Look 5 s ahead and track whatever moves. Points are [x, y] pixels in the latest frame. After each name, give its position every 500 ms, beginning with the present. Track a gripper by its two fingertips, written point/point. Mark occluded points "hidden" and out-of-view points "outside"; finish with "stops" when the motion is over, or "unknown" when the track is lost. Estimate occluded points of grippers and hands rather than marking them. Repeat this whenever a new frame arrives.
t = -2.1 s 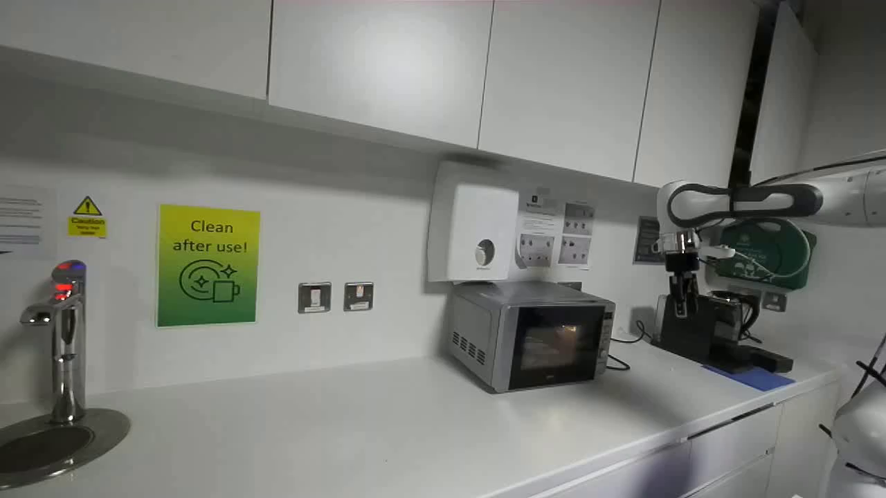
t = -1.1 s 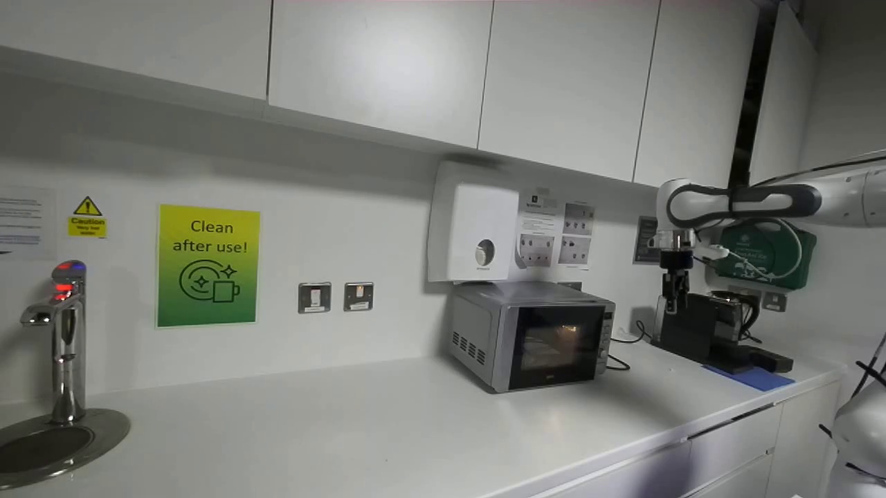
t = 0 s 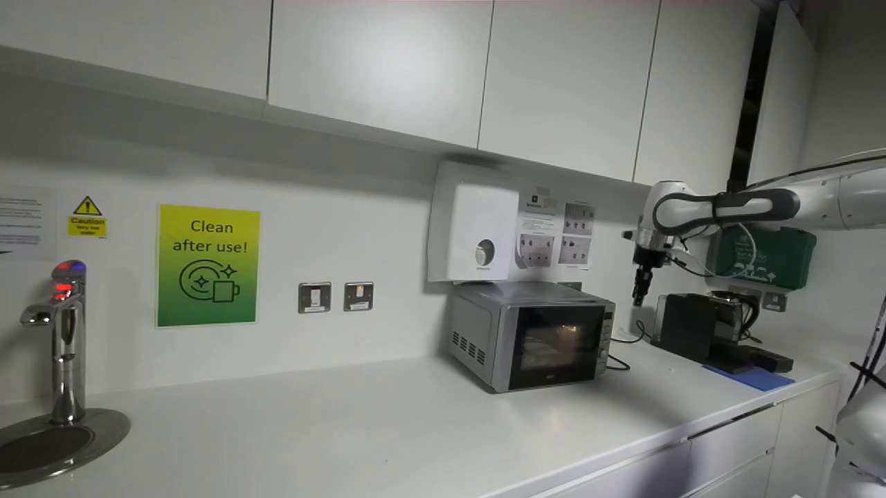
gripper: [636, 298]/[637, 307] [624, 292]/[629, 302] [618, 290]/[628, 301] [616, 290]/[628, 301] [609, 292]/[623, 304] [601, 291]/[616, 303] [594, 292]/[609, 303] stops

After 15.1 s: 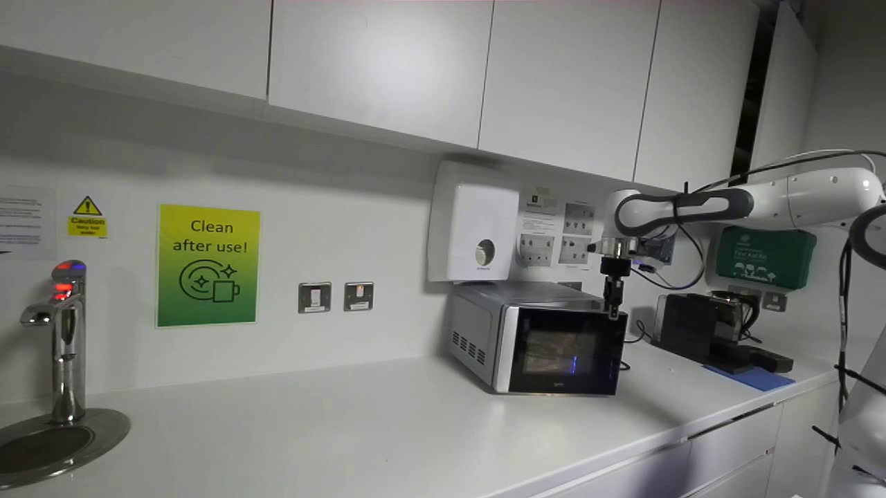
gripper: [608, 313]/[613, 319] [609, 312]/[613, 318] [611, 313]/[614, 319] [612, 316]/[613, 321] [613, 318]/[611, 321] [611, 319]/[609, 323] [610, 320]/[608, 324] [610, 320]/[609, 324] [617, 320]/[617, 325] [622, 323]/[624, 328] [624, 326]/[626, 330]

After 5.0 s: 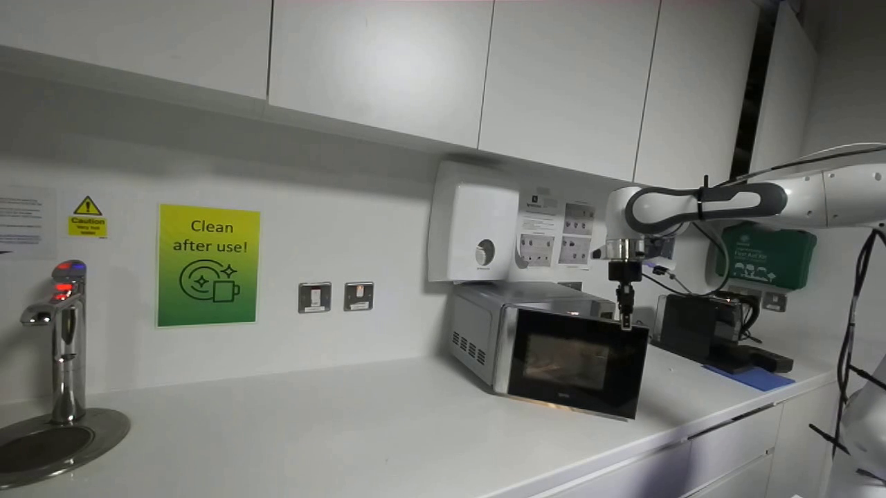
gripper: [624, 326]/[626, 330] [624, 326]/[626, 331] [623, 327]/[625, 332] [622, 328]/[623, 333] [622, 329]/[622, 335] [622, 331]/[620, 337] [622, 335]/[617, 341] [622, 335]/[616, 342] [621, 335]/[615, 342] [617, 334]/[611, 341] [609, 331]/[601, 338]

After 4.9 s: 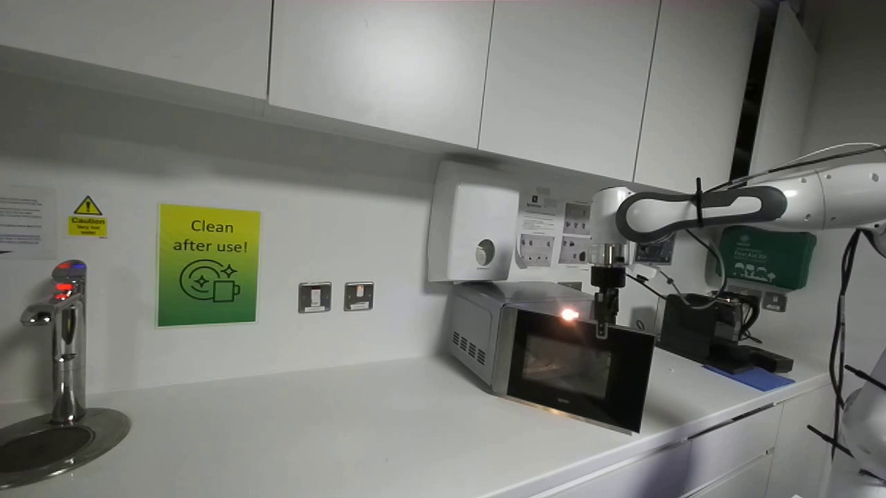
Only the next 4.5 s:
gripper: [610, 331]/[602, 338] [606, 330]/[597, 337] [607, 330]/[596, 337] [607, 331]/[595, 338] [606, 333]/[593, 340] [604, 333]/[589, 340] [601, 334]/[586, 341] [598, 335]/[582, 342] stops

